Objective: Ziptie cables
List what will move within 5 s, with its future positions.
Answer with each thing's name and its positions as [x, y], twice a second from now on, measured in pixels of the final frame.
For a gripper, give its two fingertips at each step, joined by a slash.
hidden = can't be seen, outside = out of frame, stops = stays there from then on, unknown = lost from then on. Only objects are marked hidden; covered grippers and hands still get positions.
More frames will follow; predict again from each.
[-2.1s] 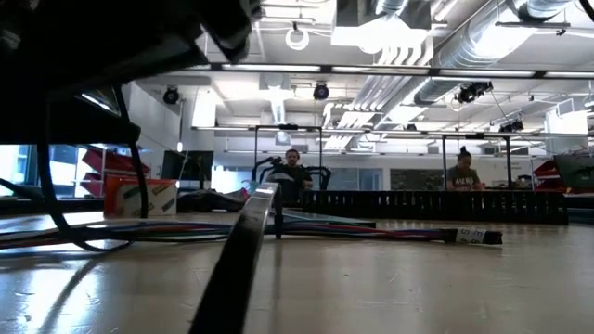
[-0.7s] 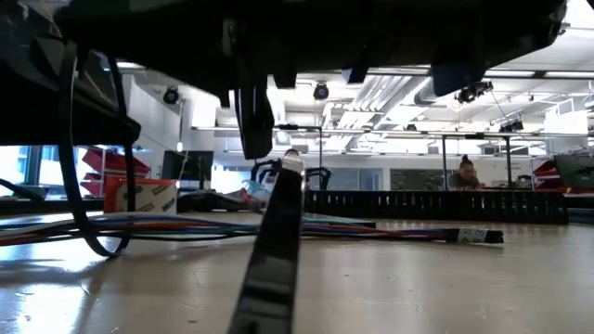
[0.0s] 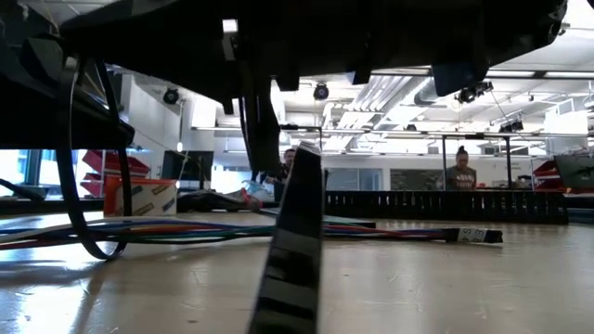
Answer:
multicolored cable bundle: [252, 230] [252, 230] [252, 231] [252, 231] [252, 233] [267, 232] [271, 225] [273, 230] stops
black zip tie: [93, 156] [97, 163] [102, 169] [107, 176] [66, 172] [89, 156] [110, 124] [138, 148] [151, 157] [156, 166] [150, 173]
black zip tie: [295, 237] [302, 237] [309, 237] [316, 237] [285, 250] [304, 147] [419, 221] [447, 256] stops
robot's left gripper: [128, 140]/[128, 140] [127, 140]/[127, 140] [125, 139]/[125, 139] [121, 137]/[121, 137] [128, 112]/[128, 112] [124, 99]/[124, 99] [142, 85]/[142, 85] [182, 84]/[182, 84] [204, 94]/[204, 94] stops
robot's right gripper: [73, 38]/[73, 38] [79, 56]/[79, 56] [81, 68]/[81, 68] [91, 98]/[91, 98] [85, 163]/[85, 163] [136, 216]/[136, 216] [182, 75]/[206, 116] [211, 26]/[238, 71] [206, 42]/[238, 95] [193, 64]/[226, 112] [219, 100]/[221, 102]

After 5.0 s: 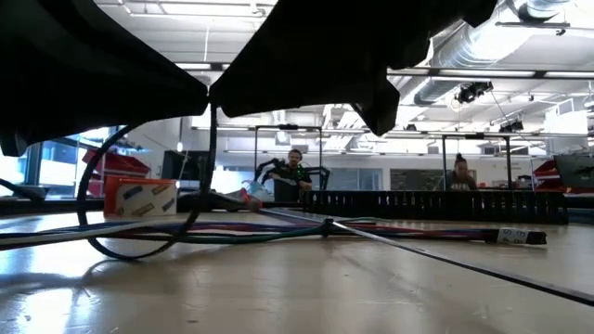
black zip tie: [150, 173] [156, 171] [144, 169] [117, 165] [122, 163] [122, 163] [122, 161] [121, 159] [123, 159] [127, 158] [127, 166]
robot's left gripper: [204, 96]/[204, 96] [201, 66]/[188, 83] [223, 109]/[209, 125] [214, 101]/[208, 107] [213, 101]/[210, 103] [212, 102]/[210, 104] [212, 103]/[210, 105] [176, 94]/[164, 101] [186, 100]/[176, 107] [176, 94]/[176, 95] [170, 123]/[170, 123]
robot's right gripper: [219, 100]/[221, 102] [226, 101]/[226, 101] [213, 81]/[213, 81] [213, 82]/[222, 94] [217, 78]/[224, 89] [215, 99]/[222, 105] [218, 92]/[219, 92] [221, 95]/[221, 95] [221, 95]/[221, 95] [220, 94]/[220, 94] [204, 34]/[226, 53]

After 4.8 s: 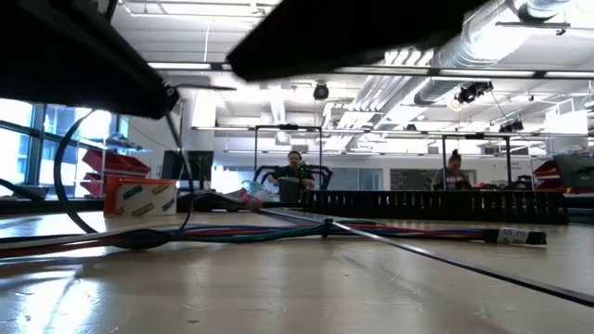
black zip tie: [128, 161] [124, 172] [124, 172] [121, 172] [126, 164] [134, 158] [135, 163] [132, 168] [131, 169] [131, 169] [145, 164]
robot's left gripper: [171, 102]/[171, 103] [166, 129]/[166, 129] [168, 128]/[167, 128] [173, 127]/[161, 136] [154, 103]/[136, 113] [169, 102]/[155, 107] [159, 106]/[158, 106] [145, 125]/[145, 125] [166, 130]/[165, 130] stops
robot's right gripper: [231, 75]/[238, 79] [168, 89]/[203, 86] [181, 126]/[194, 118] [172, 113]/[172, 113] [168, 140]/[168, 140] [157, 92]/[157, 92] [171, 98]/[171, 98] [298, 151]/[298, 151] [150, 2]/[171, 13] [163, 109]/[180, 107] [196, 115]/[196, 114]

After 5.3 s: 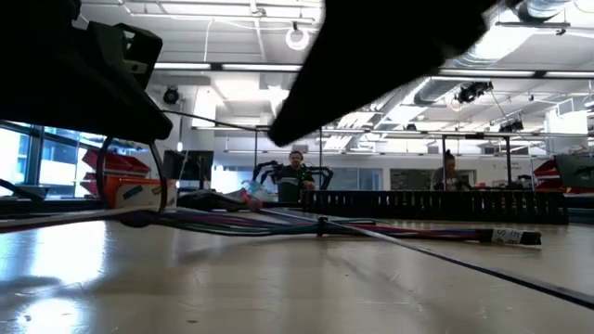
multicolored cable bundle: [267, 227] [264, 204] [256, 207] [249, 215] [249, 215] [249, 213] [249, 213] [248, 219] [247, 225] stops
black zip tie: [165, 156] [325, 142] [357, 155] [357, 171] [353, 169] [353, 174] [347, 181] [342, 184] [339, 186] [343, 198] [343, 194]
black zip tie: [445, 258] [445, 249] [434, 260] [424, 271] [429, 265] [429, 264] [429, 264] [424, 270] [418, 278] [413, 279] [410, 279]
robot's left gripper: [158, 134]/[157, 134] [167, 151]/[166, 152] [148, 193]/[146, 193] [151, 189]/[150, 189] [147, 191]/[146, 192] [150, 188]/[149, 188] [151, 187]/[150, 188] [148, 190]/[147, 190] [126, 214]/[125, 215] stops
robot's right gripper: [276, 138]/[276, 138] [545, 171]/[544, 171] outside outside [195, 131]/[214, 138] [159, 154]/[180, 153] [167, 161]/[182, 160] [184, 177]/[184, 177] [307, 208]/[307, 208] [423, 150]/[411, 150] [118, 192]/[158, 180]

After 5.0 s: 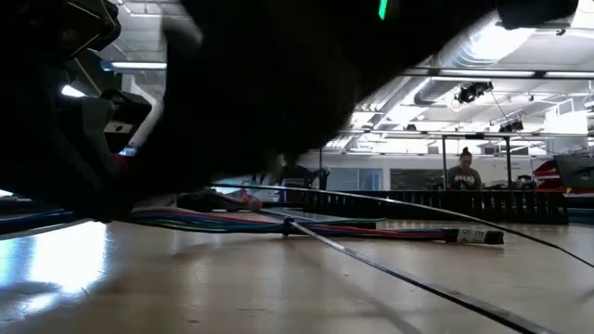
black zip tie: [343, 194] [343, 194] [342, 193] [340, 190] [338, 189] [331, 192] [325, 196] [320, 199] [320, 199] [320, 209] [317, 225]
black zip tie: [410, 279] [408, 279] [408, 279] [407, 279] [405, 279] [398, 280] [391, 281] [385, 281] stops
robot's left gripper: [123, 215]/[122, 215] [122, 216]/[121, 216] [123, 214]/[122, 214] [123, 214]/[122, 214] [119, 215]/[117, 215] [104, 216]/[102, 216] [103, 216]/[82, 222] [119, 138]/[69, 138] [103, 222]/[68, 234] [89, 225]/[86, 226] [89, 225]/[89, 225]
robot's right gripper: [118, 192]/[158, 180] [122, 203]/[139, 196] [128, 185]/[129, 185] [98, 192]/[125, 185] [116, 184]/[117, 184] [183, 221]/[183, 221] [212, 207]/[221, 204] [179, 168]/[218, 166] [107, 205]/[153, 203] [113, 197]/[138, 197] [92, 204]/[128, 204]

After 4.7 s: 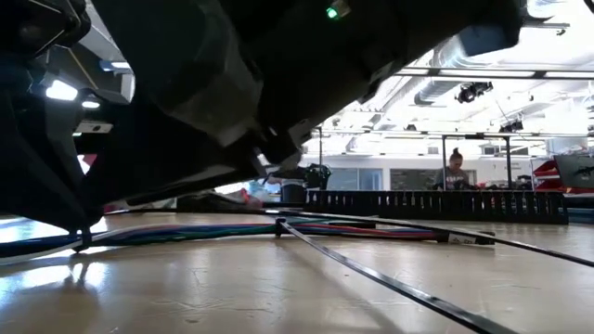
black zip tie: [320, 216] [316, 230] [301, 237] [287, 244] [288, 250] [297, 246] [300, 241] [306, 242] [315, 243] [313, 245] [299, 239]
black zip tie: [385, 281] [384, 281] [375, 283] [366, 285] [361, 287] [371, 284] [378, 283] [384, 281] [391, 280] stops
robot's left gripper: [89, 225]/[88, 225] [87, 226]/[87, 226] [79, 231]/[79, 231] [81, 230]/[81, 230] [82, 229]/[82, 229] [93, 209]/[93, 209] [89, 210]/[73, 215] [88, 246]/[72, 253] [75, 251]/[73, 252] stops
robot's right gripper: [94, 197]/[129, 197] [64, 234]/[97, 229] [92, 221]/[95, 221] [72, 230]/[85, 229] [80, 236]/[118, 229] [106, 255]/[115, 252] [94, 247]/[95, 247] [86, 244]/[86, 244] [76, 243]/[83, 243] [98, 235]/[121, 226] [106, 232]/[107, 231]

